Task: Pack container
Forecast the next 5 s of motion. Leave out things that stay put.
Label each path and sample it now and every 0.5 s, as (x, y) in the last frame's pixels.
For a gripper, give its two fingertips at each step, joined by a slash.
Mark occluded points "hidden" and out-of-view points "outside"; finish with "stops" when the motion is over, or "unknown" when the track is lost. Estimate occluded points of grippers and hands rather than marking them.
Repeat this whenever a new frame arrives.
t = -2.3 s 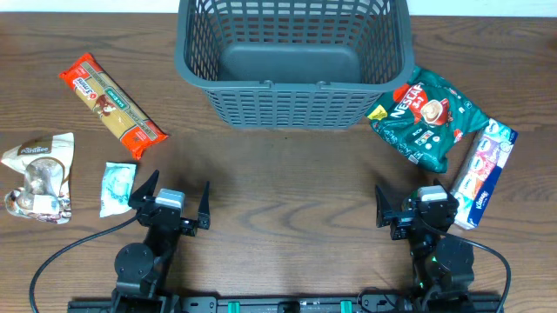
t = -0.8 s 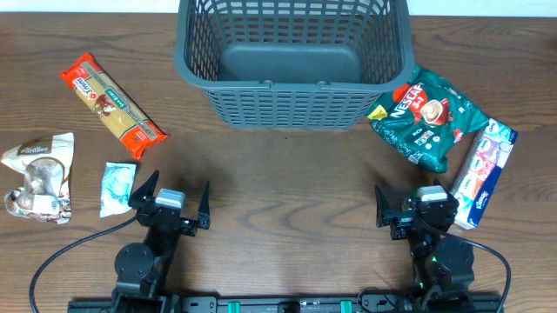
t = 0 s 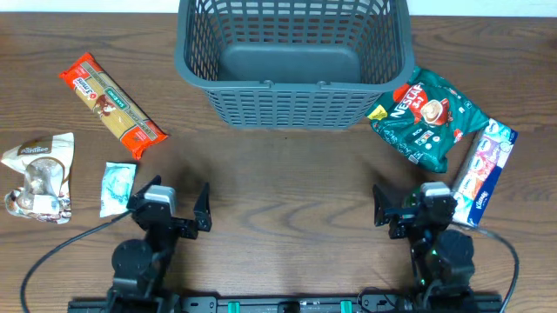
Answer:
green Nescafe coffee bag: (426, 117) (426, 117) (426, 117) (426, 117) (425, 117) (421, 120) (417, 123) (413, 125) (481, 64) (433, 22) (358, 38)
gray plastic basket: (294, 59) (294, 59) (294, 59) (294, 59) (294, 59) (294, 59) (294, 59) (294, 59) (294, 59) (285, 59) (279, 59)
robot's left gripper: (159, 178)/(204, 184) (122, 140)/(174, 136) (109, 124)/(163, 120) stops
robot's right gripper: (381, 185)/(426, 182) (416, 122)/(467, 128) (462, 74)/(511, 91) (443, 93)/(480, 116) (424, 111)/(457, 133) (419, 111)/(446, 134) (424, 120)/(431, 126) (426, 126)/(433, 131) (507, 59)/(514, 64) outside outside

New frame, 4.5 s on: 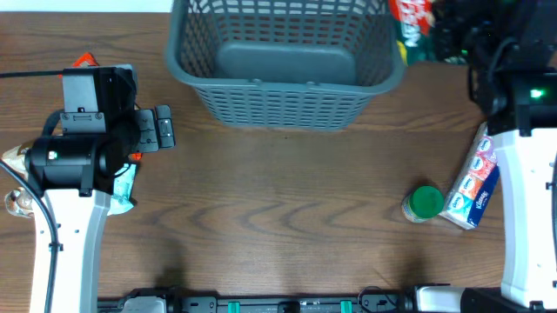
green Nescafe coffee bag: (433, 22) (358, 38) (304, 55) (307, 64) (309, 67) (309, 68) (309, 68) (309, 68) (312, 70) stops
gray plastic basket: (285, 59) (279, 59) (274, 59) (274, 59) (274, 59) (274, 59) (274, 59) (274, 59) (280, 61) stops
robot's right gripper: outside outside (317, 50)/(318, 47) (306, 74)/(327, 34) (348, 33)/(360, 23) (369, 29)/(377, 25) (380, 31)/(385, 28) (384, 31)/(389, 29) (392, 30)/(397, 28) (380, 29)/(418, 15) (476, 30)/(534, 46)

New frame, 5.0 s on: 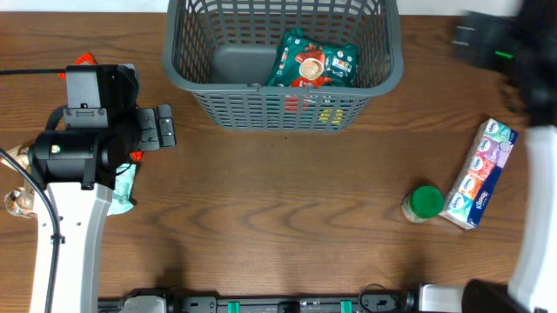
Kleenex tissue multipack: (480, 174) (480, 174) (480, 174) (480, 174) (479, 173) (476, 172) (476, 169) (456, 119) (422, 40) (341, 14) (291, 47)
robot's right gripper: (476, 30)/(534, 46) outside (492, 171)/(527, 205) (473, 166)/(505, 194) (461, 145)/(495, 167) (456, 160)/(490, 180) (473, 170)/(475, 172) (513, 86)/(517, 88) outside outside (292, 54)/(293, 50)

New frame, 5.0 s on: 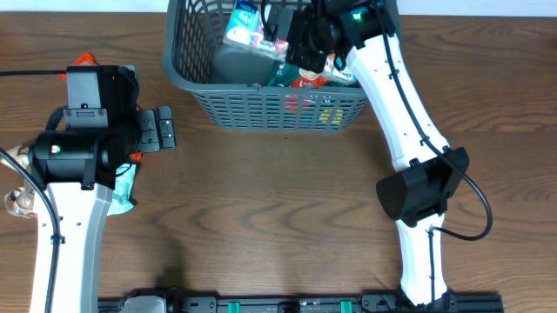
Kleenex tissue multipack: (291, 47) (290, 75) (284, 90) (280, 103) stops
green-lidded jar: hidden (423, 203) (423, 203) (423, 203) (423, 203) (423, 204) (423, 205) (424, 205) (428, 196) (437, 172) hidden
robot's right gripper: (292, 54)/(293, 50) (291, 91)/(296, 72) (285, 88)/(295, 61) outside (473, 65)/(522, 94) (448, 151)/(492, 184) (418, 186)/(451, 217) (410, 194)/(439, 224) (417, 196)/(434, 213) (432, 155)/(452, 171) (456, 58)/(485, 67)

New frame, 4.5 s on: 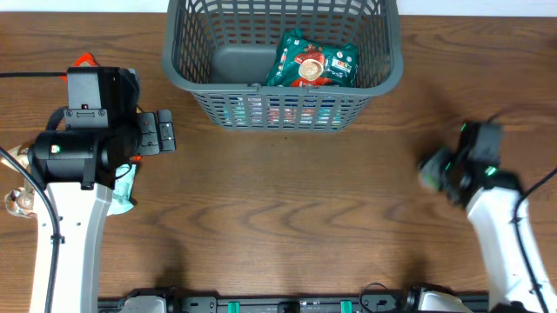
green-lidded jar: (437, 172) hidden hidden hidden hidden hidden (230, 57) stops
robot's left gripper: (112, 130)/(164, 127) (111, 130)/(164, 127) (111, 130)/(164, 127) (111, 131)/(164, 127) (112, 132)/(164, 129) (112, 135)/(165, 132) (112, 135)/(165, 132) (111, 135)/(164, 131) (43, 100)/(93, 69) (65, 93)/(103, 65) (90, 116)/(124, 92)
robot's right gripper: (432, 155)/(452, 171) (456, 58)/(485, 67) outside (280, 18)/(300, 4) (253, 51)/(269, 38) (250, 52)/(266, 39) (253, 59)/(276, 40) (282, 35)/(321, 12) (467, 17)/(528, 22) (502, 36)/outside (496, 39)/(551, 54)

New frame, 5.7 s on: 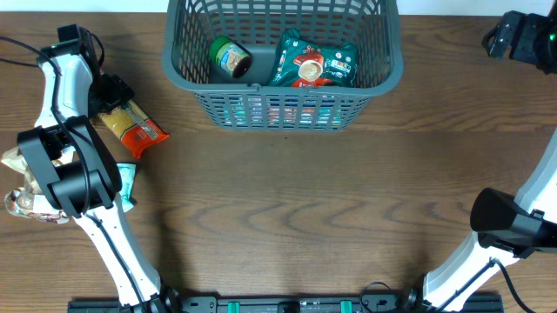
orange spaghetti packet: (113, 105) (113, 105) (113, 105) (113, 105) (112, 103) (107, 85) (108, 57) (183, 26) (259, 18) (271, 41) (265, 59)
robot's left gripper: (90, 126)/(123, 104) (94, 118)/(127, 98) (96, 113)/(128, 92) (100, 118)/(132, 98) (109, 114)/(124, 104) (107, 91)/(111, 89) (104, 39)/(112, 40) outside (283, 20)/(283, 26) (251, 16)/(253, 30) outside/(255, 41)
robot's right gripper: (493, 41)/(547, 56) (493, 41)/(547, 56) (490, 48)/(543, 63) (489, 49)/(543, 64) (489, 49)/(542, 64) (489, 50)/(542, 66) (488, 52)/(542, 65) (487, 54)/(541, 66) (486, 58)/(540, 70) stops

